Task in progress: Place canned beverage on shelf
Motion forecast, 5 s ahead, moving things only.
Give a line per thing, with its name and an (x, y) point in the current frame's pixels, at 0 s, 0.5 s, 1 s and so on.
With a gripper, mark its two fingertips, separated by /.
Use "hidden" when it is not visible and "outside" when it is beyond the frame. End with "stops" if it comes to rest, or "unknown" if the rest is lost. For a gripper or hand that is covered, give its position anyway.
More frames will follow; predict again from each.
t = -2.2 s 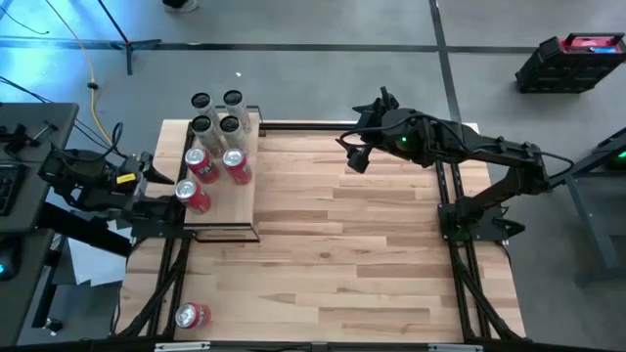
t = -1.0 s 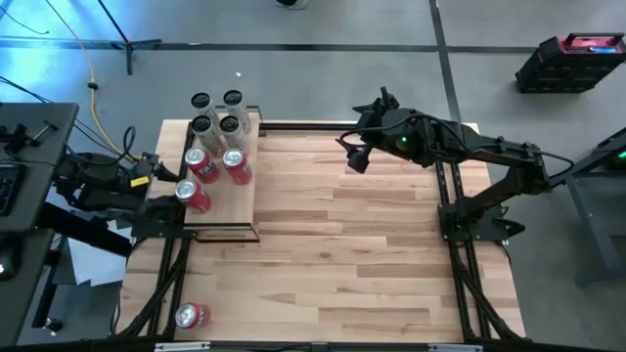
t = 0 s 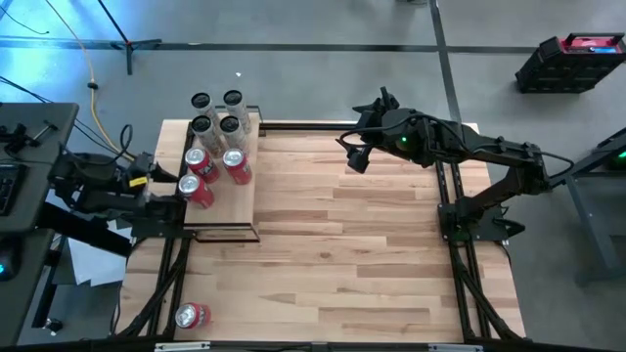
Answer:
red soda can: (197, 192) (197, 192) (197, 192) (199, 193) (199, 192) (200, 192) (194, 199) (189, 209) stops
robot's left gripper: (182, 182)/(180, 202) (177, 177)/(177, 200) (188, 179)/(187, 200) (191, 176)/(193, 196) (199, 177)/(201, 196) (204, 181)/(205, 199) (203, 190)/(200, 209) (195, 200)/(186, 221) stops

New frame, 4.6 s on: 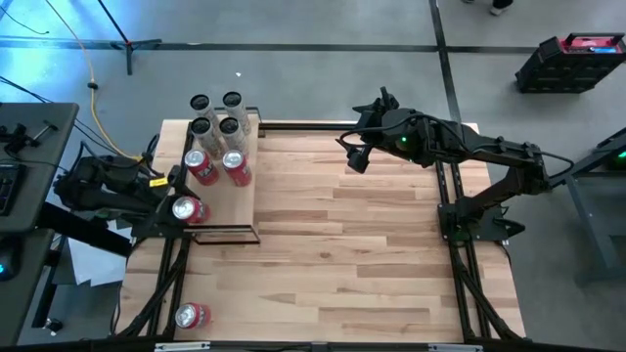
robot's left gripper: (200, 201)/(190, 223) (199, 199)/(188, 222) (201, 192)/(195, 214) (197, 195)/(189, 216) (200, 197)/(193, 217) (201, 196)/(192, 219) (202, 192)/(193, 217) (199, 187)/(191, 212) (200, 191)/(193, 213) (198, 197)/(190, 217) (198, 202)/(188, 221)

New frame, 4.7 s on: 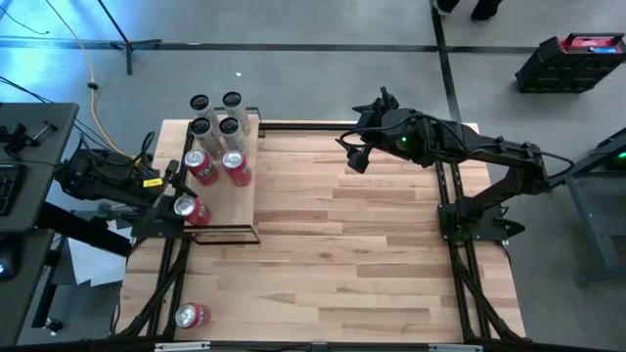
robot's left gripper: (198, 199)/(189, 218) (198, 200)/(188, 220) (199, 197)/(189, 219) (194, 189)/(183, 212) (170, 184)/(164, 198) (175, 211)/(175, 211) (182, 209)/(182, 209) (175, 202)/(175, 202) (170, 202)/(170, 202) (185, 205)/(185, 205) (193, 202)/(193, 202)

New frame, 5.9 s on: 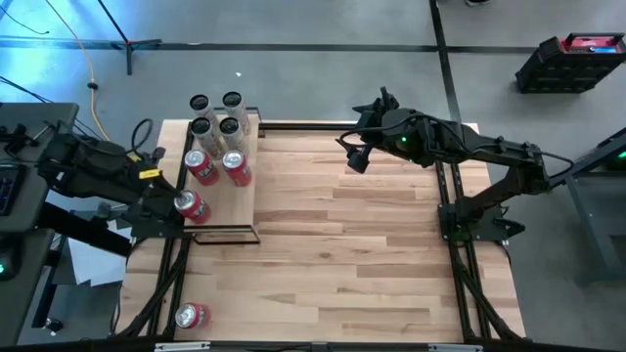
robot's left gripper: (183, 197)/(183, 197) (182, 202)/(182, 202) (184, 198)/(184, 198) (188, 199)/(188, 199) (191, 198)/(191, 198) (189, 194)/(189, 194) (188, 195)/(188, 195) (162, 211)/(162, 211) (164, 219)/(164, 219) (172, 229)/(172, 229) (172, 264)/(172, 264)

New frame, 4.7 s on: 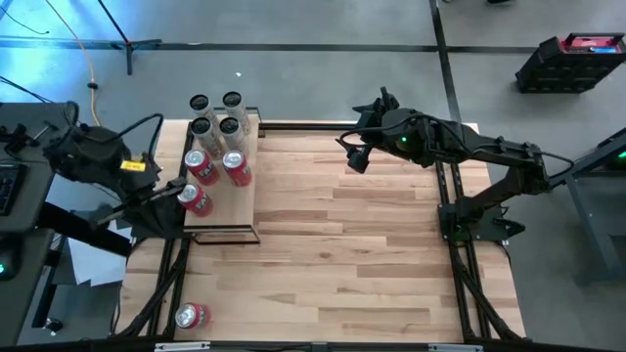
robot's left gripper: (168, 238)/(168, 238) (167, 290)/(167, 290) (175, 287)/(175, 287) (160, 278)/(160, 278) (168, 288)/(174, 294) (184, 290)/(190, 312) (187, 295)/(180, 320) (191, 292)/(184, 316) (194, 297)/(188, 322) (194, 299)/(187, 329) (192, 297)/(183, 327)

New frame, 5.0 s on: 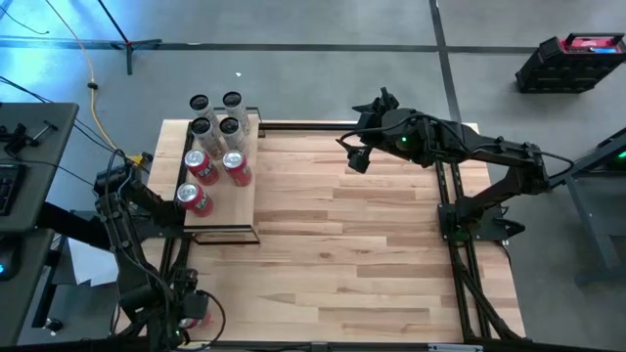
red soda can: (193, 316) (193, 316) (193, 316) hidden hidden hidden hidden (198, 316) (213, 296) (232, 271) (251, 246)
robot's left gripper: (192, 297)/(183, 327) (191, 300)/(180, 330) (200, 305)/(186, 332) (196, 302)/(181, 329) (196, 304)/(180, 330) (199, 305)/(182, 331) (199, 307)/(185, 329) (201, 305)/(189, 329) (221, 278)/(219, 300) (240, 272)/(238, 293) (254, 241)/(250, 264)

